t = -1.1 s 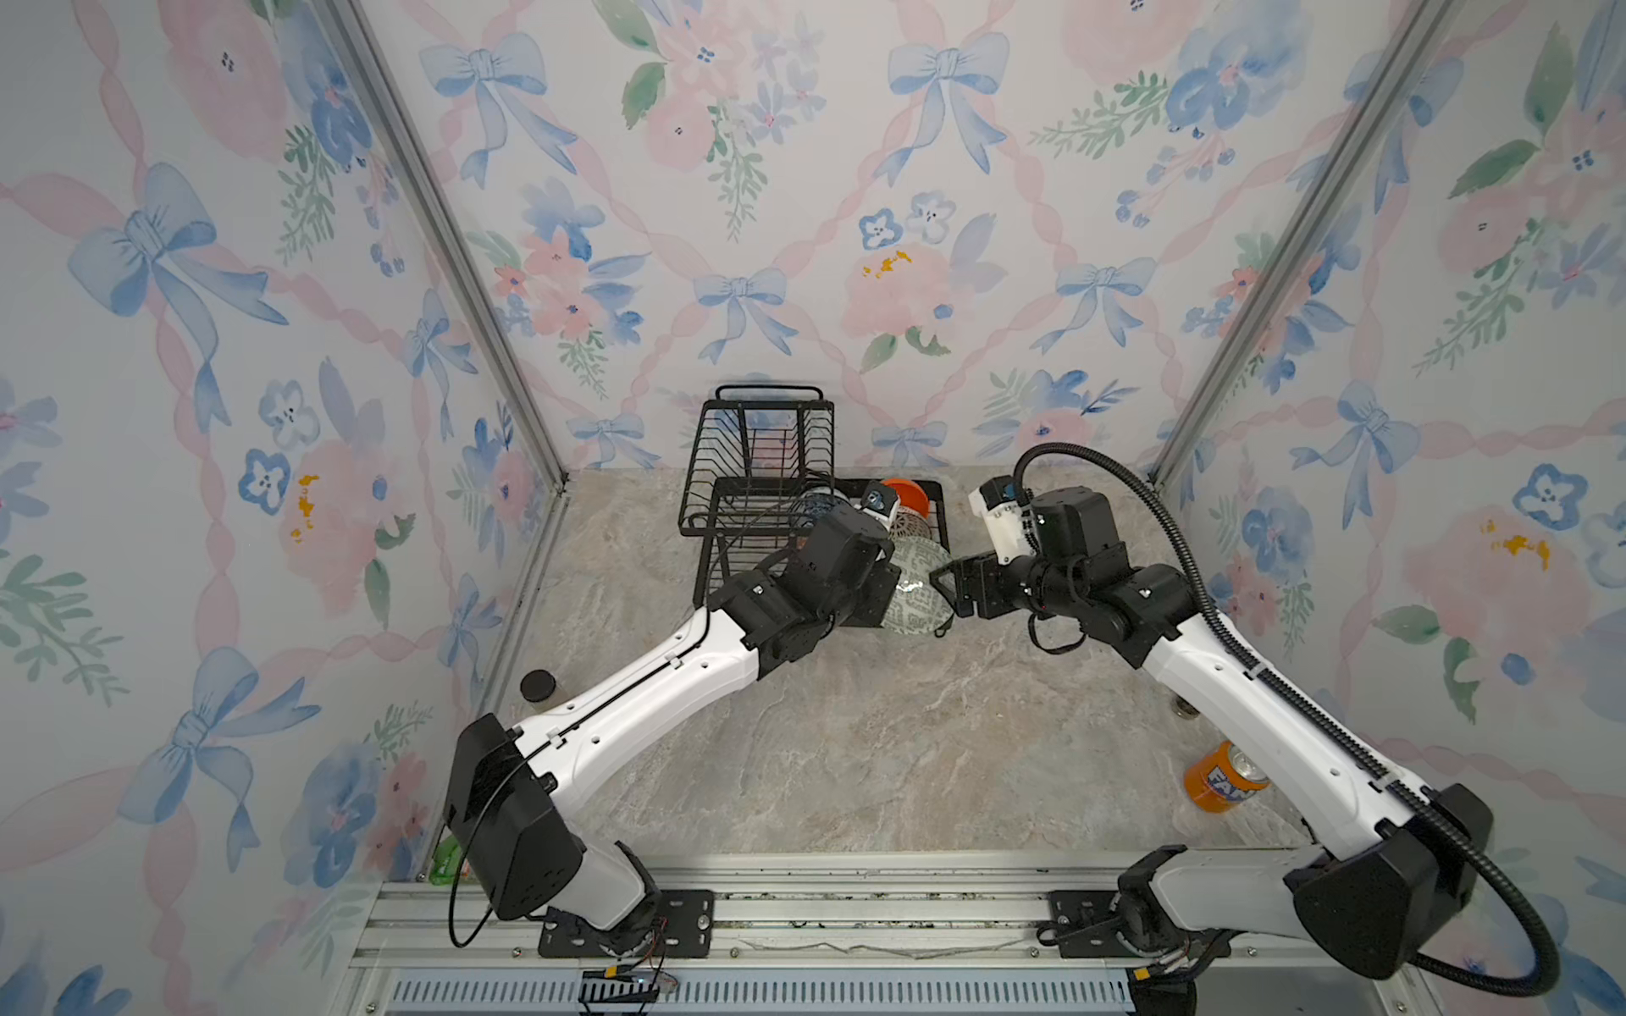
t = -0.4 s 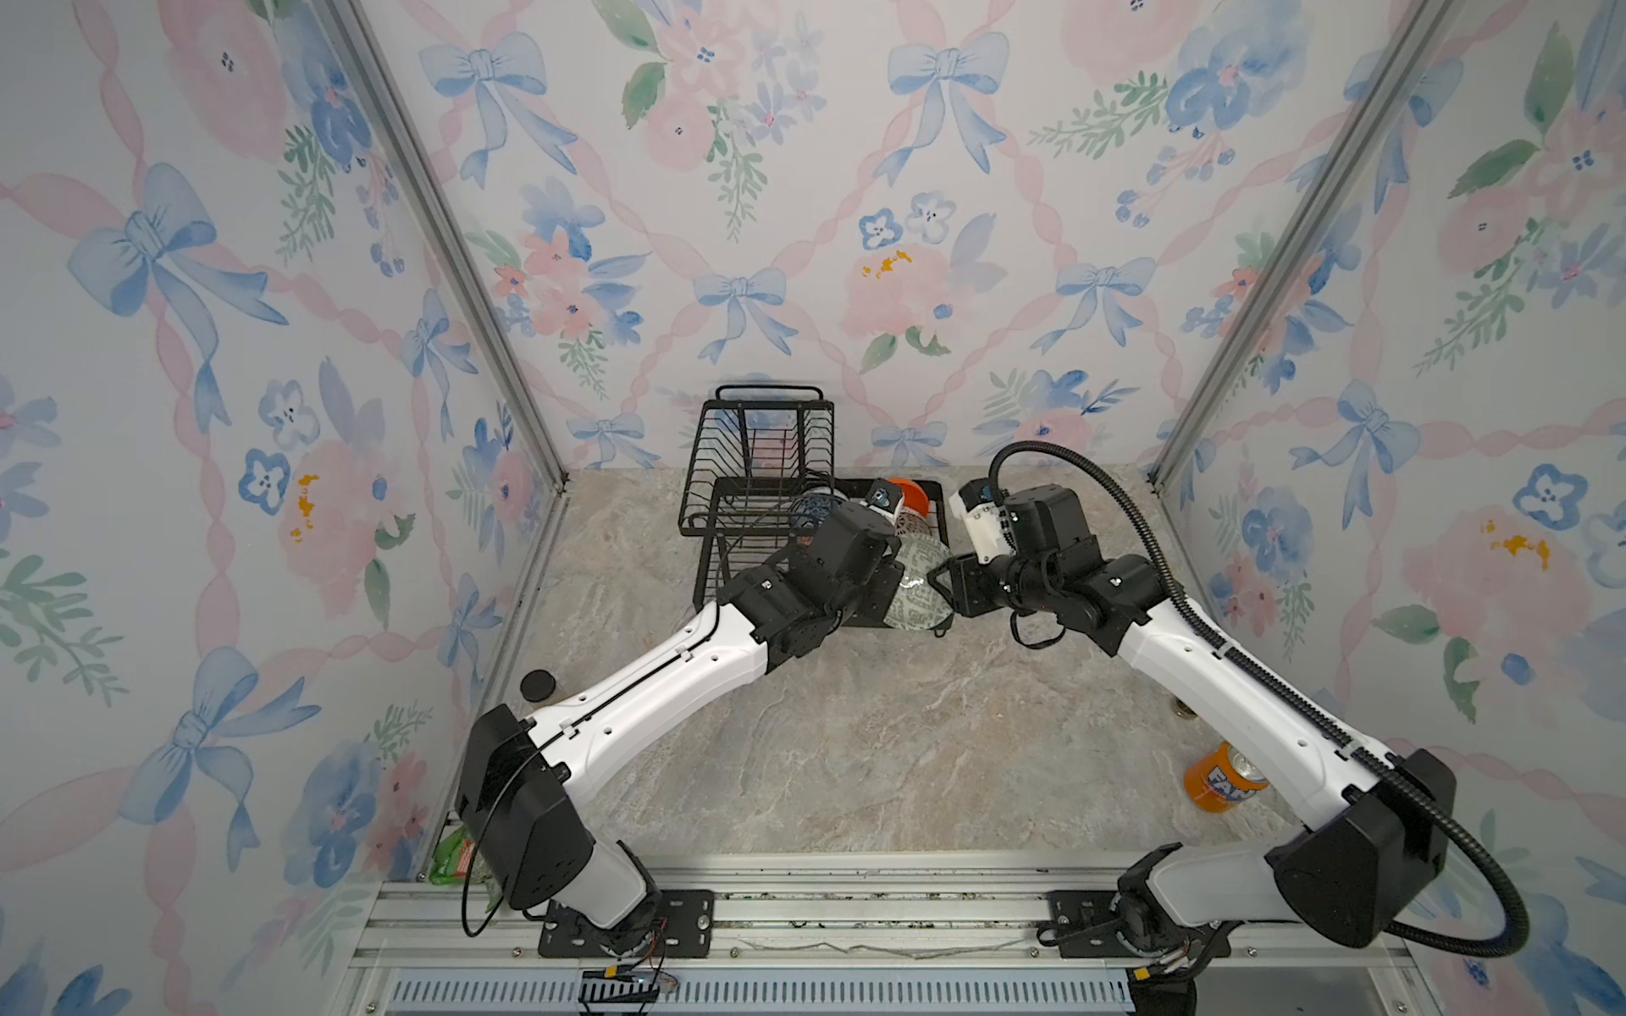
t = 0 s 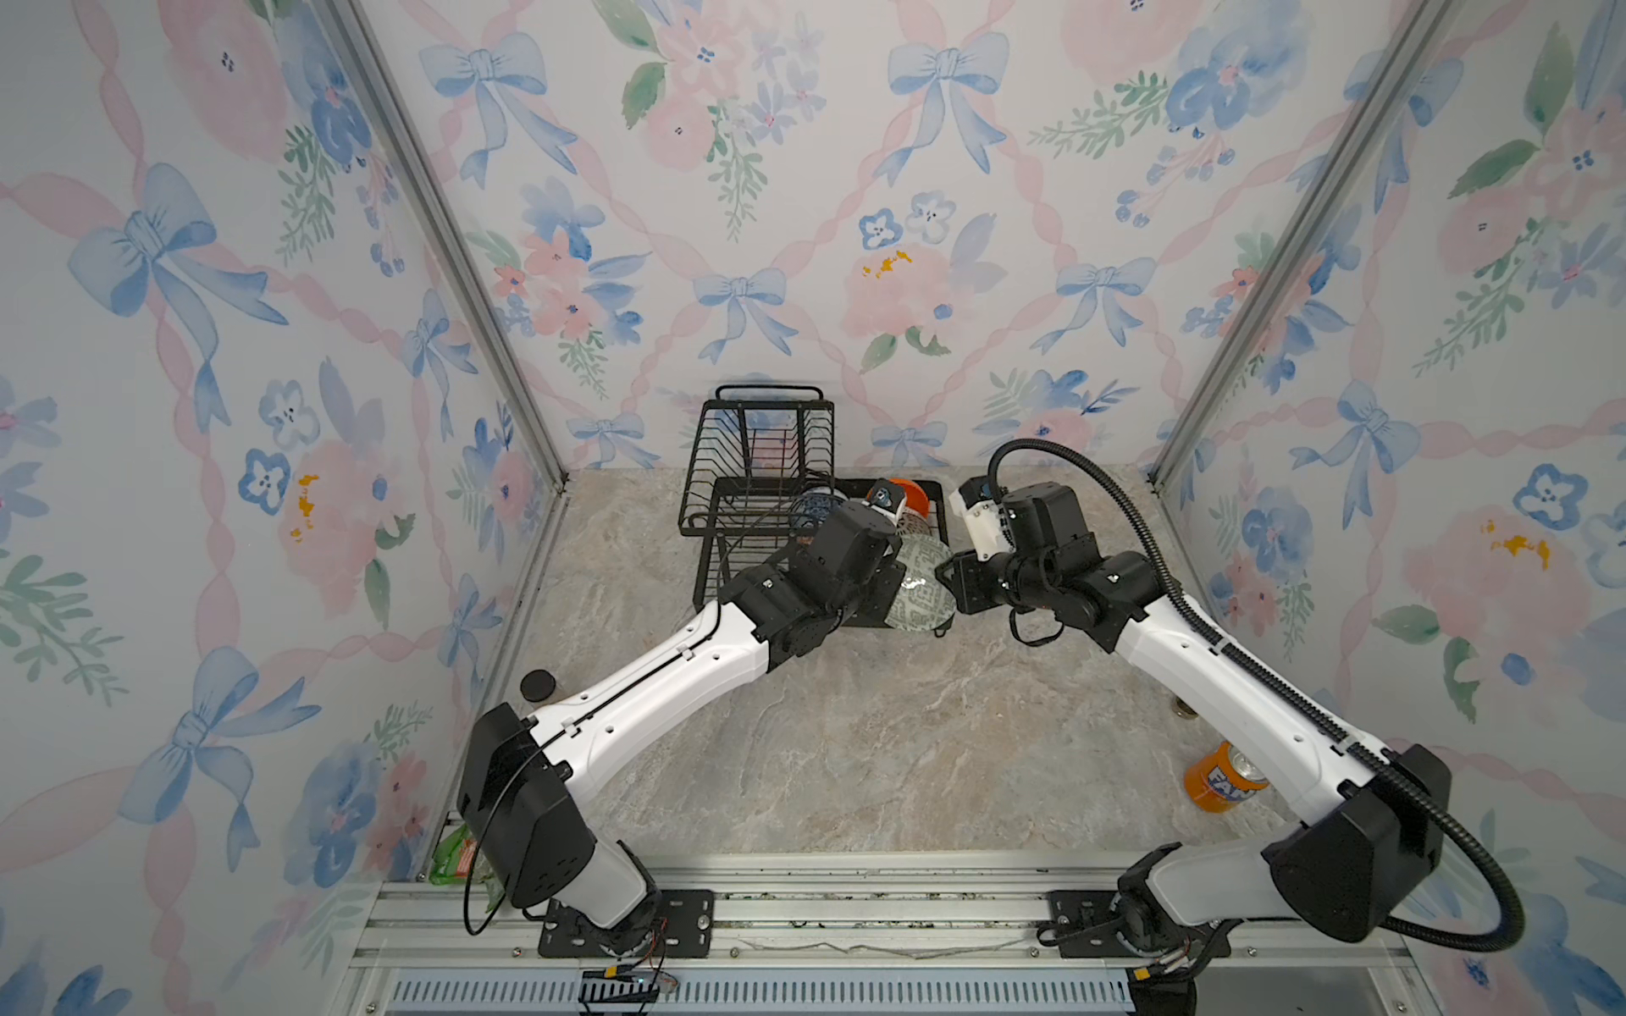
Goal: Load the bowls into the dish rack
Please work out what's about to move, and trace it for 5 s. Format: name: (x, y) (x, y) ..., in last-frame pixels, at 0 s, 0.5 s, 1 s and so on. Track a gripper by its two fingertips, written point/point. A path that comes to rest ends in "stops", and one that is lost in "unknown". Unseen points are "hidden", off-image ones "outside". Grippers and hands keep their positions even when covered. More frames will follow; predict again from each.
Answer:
green patterned bowl: (915, 587) (915, 587) (917, 587) (917, 587) (921, 589) (925, 588) (926, 580) (928, 561) (909, 554) (895, 566) (888, 575)
left gripper: (902, 579)/(889, 589) (905, 574)/(889, 592) (910, 569)/(889, 599) (874, 587)/(856, 617) (849, 607)/(834, 641) (824, 631)/(812, 668) (803, 649)/(793, 688) (795, 656)/(785, 696) stops
right gripper: (935, 571)/(945, 592) (940, 571)/(945, 587) (940, 571)/(945, 587) (943, 571)/(948, 587) (946, 574)/(951, 589) (950, 573)/(955, 586) (951, 566)/(956, 579) (948, 554)/(953, 567) (923, 561)/(928, 573) (903, 584)/(910, 589) (896, 589)/(904, 594)

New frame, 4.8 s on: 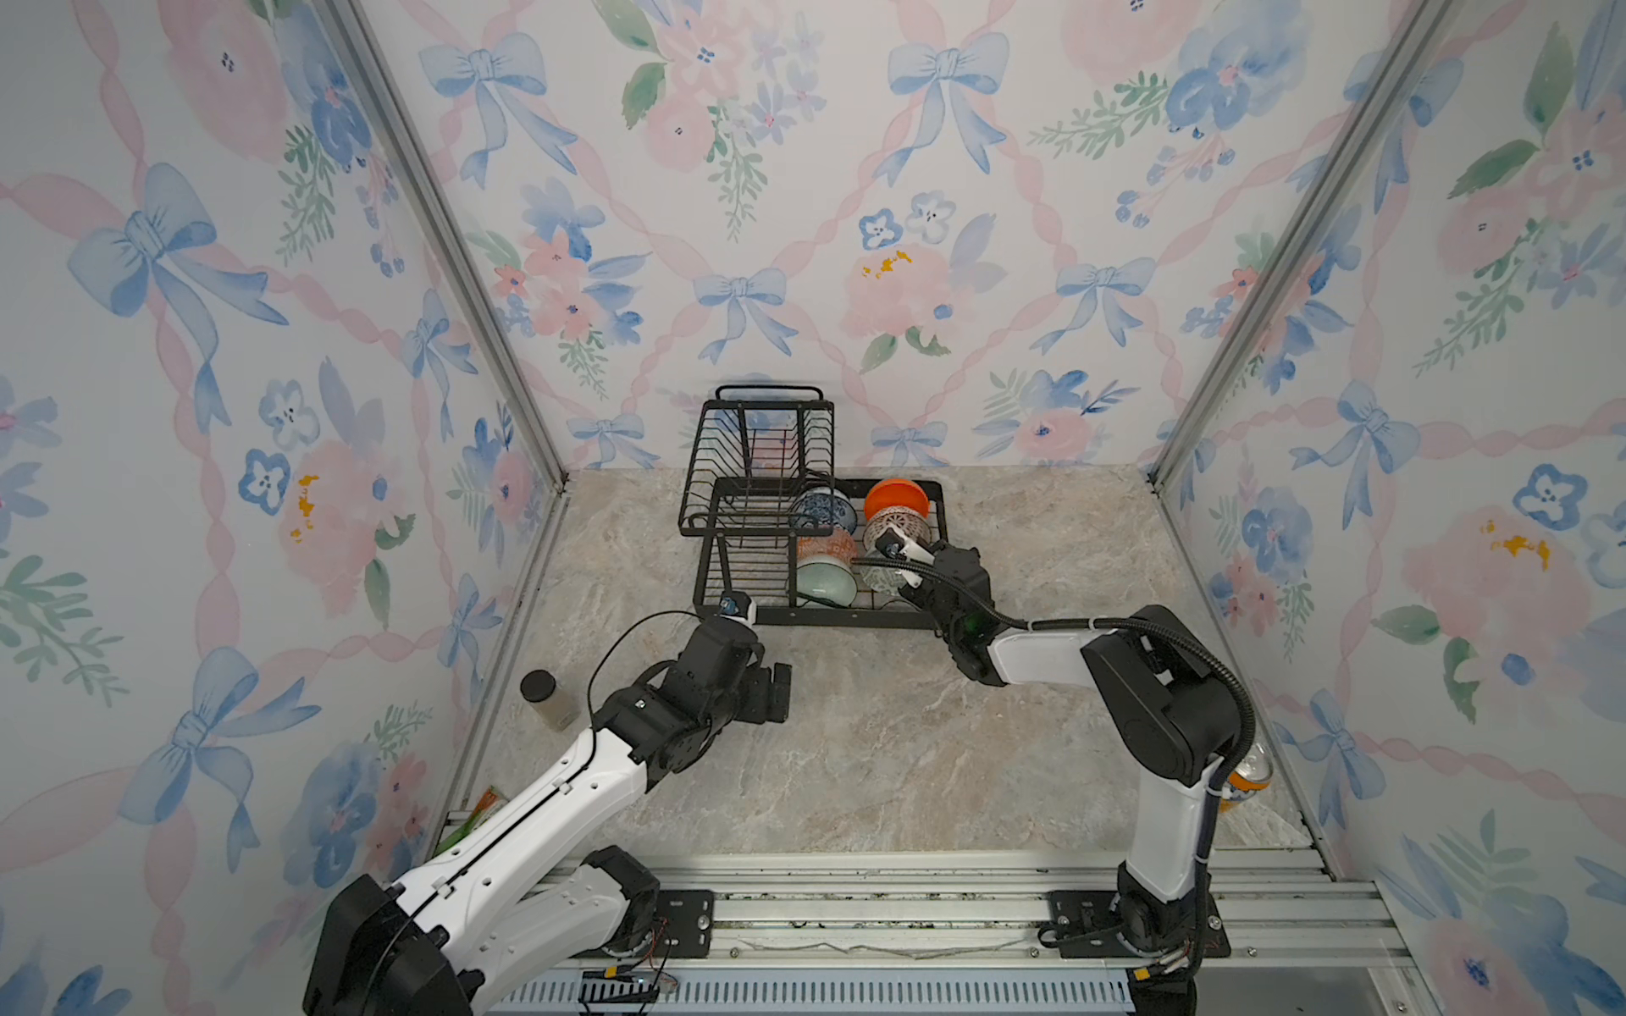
left gripper: (790, 665)/(783, 704) (790, 665)/(783, 704) (790, 665)/(783, 704) (789, 665)/(782, 704) (788, 663)/(780, 704) (785, 663)/(777, 701) (785, 663)/(777, 701) (777, 658)/(766, 695) (756, 646)/(725, 674) (707, 621)/(628, 641) (655, 622)/(569, 658)
right gripper: (897, 589)/(905, 594) (894, 589)/(902, 594) (894, 591)/(902, 596) (895, 593)/(903, 597) (897, 594)/(905, 597) (892, 592)/(905, 597) (887, 589)/(905, 594) (903, 586)/(924, 601) (945, 581)/(969, 603) (1028, 579)/(1051, 606) (1054, 602)/(1070, 630)

